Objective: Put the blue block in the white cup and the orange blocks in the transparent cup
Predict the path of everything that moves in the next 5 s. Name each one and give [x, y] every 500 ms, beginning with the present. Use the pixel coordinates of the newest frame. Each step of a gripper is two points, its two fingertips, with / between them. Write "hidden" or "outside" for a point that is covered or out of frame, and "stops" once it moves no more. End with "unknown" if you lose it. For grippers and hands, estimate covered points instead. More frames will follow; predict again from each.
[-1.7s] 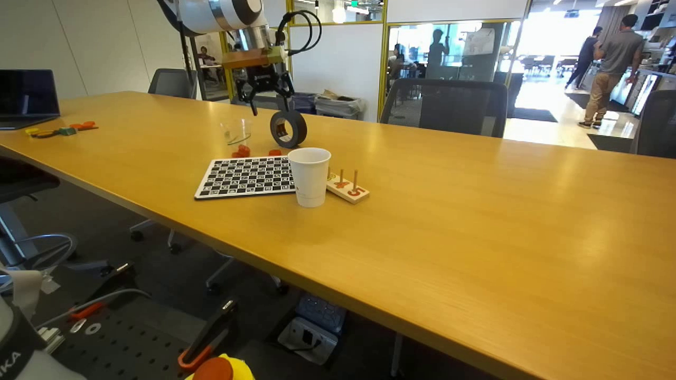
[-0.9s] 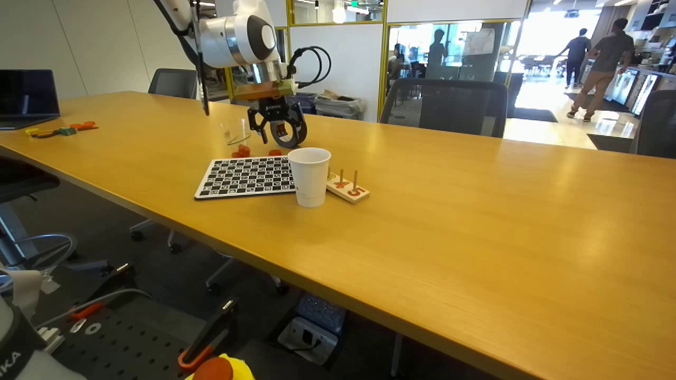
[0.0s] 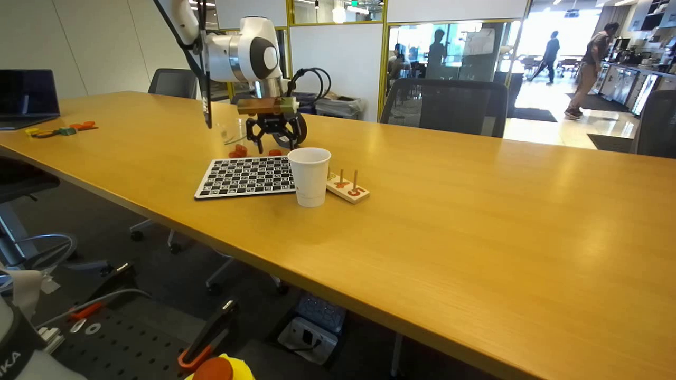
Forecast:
orange block: [277, 152] [277, 152] [277, 152] [281, 148] [280, 132] [262, 114] [245, 118] [243, 129] [242, 140] [241, 147] [240, 147]
gripper: [291, 151]/[263, 153] [291, 155]/[262, 156] [288, 158]/[266, 159] [287, 157]/[275, 158] [291, 130]/[278, 131] [270, 112]/[257, 114] [252, 116]/[239, 117] [243, 118]/[229, 118] [252, 117]/[229, 118] [275, 113]/[246, 114] [289, 126]/[262, 128]

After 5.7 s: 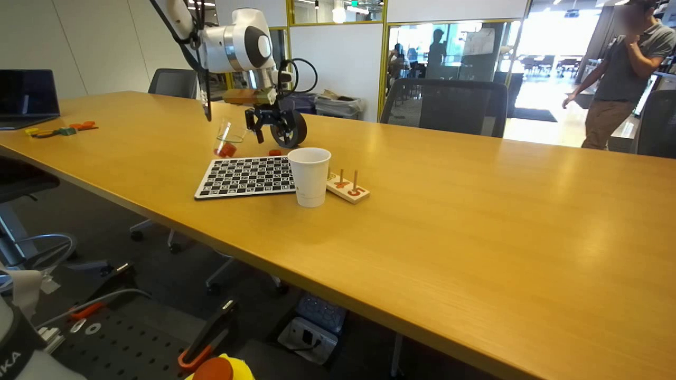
orange block: [275, 153] [275, 153] [275, 153] [275, 153] [275, 153] [275, 153] [275, 153] [275, 153] [275, 153] [274, 152] [272, 138]
gripper: [287, 144]/[263, 143] [286, 144]/[262, 143] [282, 141]/[258, 140] [274, 136]/[250, 135] [278, 137]/[254, 136] [286, 146]/[262, 144] [288, 151]/[265, 149] [288, 151]/[264, 149] [285, 153]/[265, 150] [280, 155]/[270, 154] [282, 140]/[272, 139]

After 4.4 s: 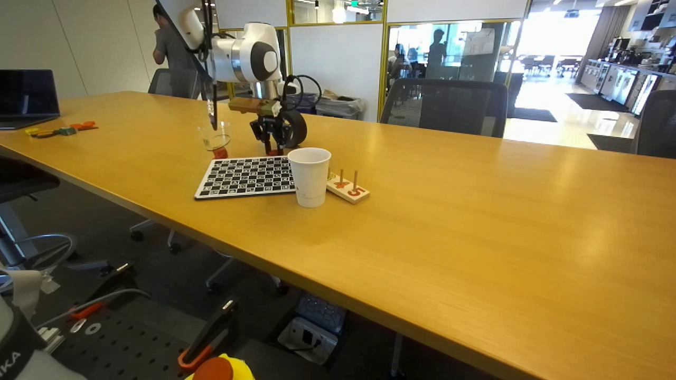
orange block: [274, 153] [274, 144] [264, 110] [232, 110] [206, 113] [212, 126] [218, 138] [223, 149] stops
gripper: [281, 155]/[270, 153] [281, 147]/[271, 146] [272, 110]/[262, 111] [235, 105]/[224, 106] [213, 111]/[201, 113] [219, 117]/[207, 117] [230, 117]/[206, 117] [232, 102]/[204, 105] [206, 62]/[180, 74] [197, 75]/[169, 87] [230, 78]/[190, 86]

